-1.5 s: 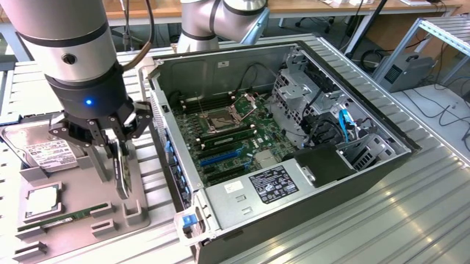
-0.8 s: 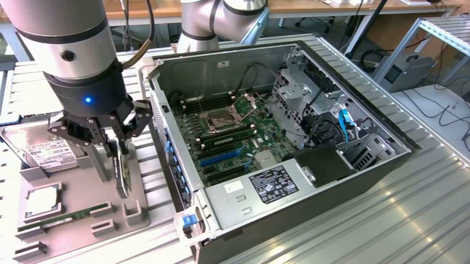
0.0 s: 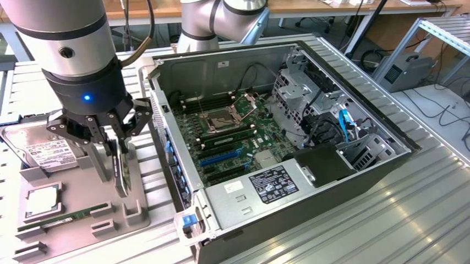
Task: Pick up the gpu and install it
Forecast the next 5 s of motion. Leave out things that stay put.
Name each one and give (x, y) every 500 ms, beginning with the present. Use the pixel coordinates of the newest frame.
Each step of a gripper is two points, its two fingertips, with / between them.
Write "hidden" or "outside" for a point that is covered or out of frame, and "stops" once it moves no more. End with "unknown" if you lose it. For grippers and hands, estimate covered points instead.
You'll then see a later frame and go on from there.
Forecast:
graphics card: (121, 164) (120, 161) (119, 158) (117, 154) (115, 150) (115, 149) stops
gripper: (124, 149)/(113, 151) (123, 149)/(112, 151) (122, 145)/(111, 147) (121, 140)/(109, 142) (119, 134)/(107, 136) (118, 132)/(106, 134) stops

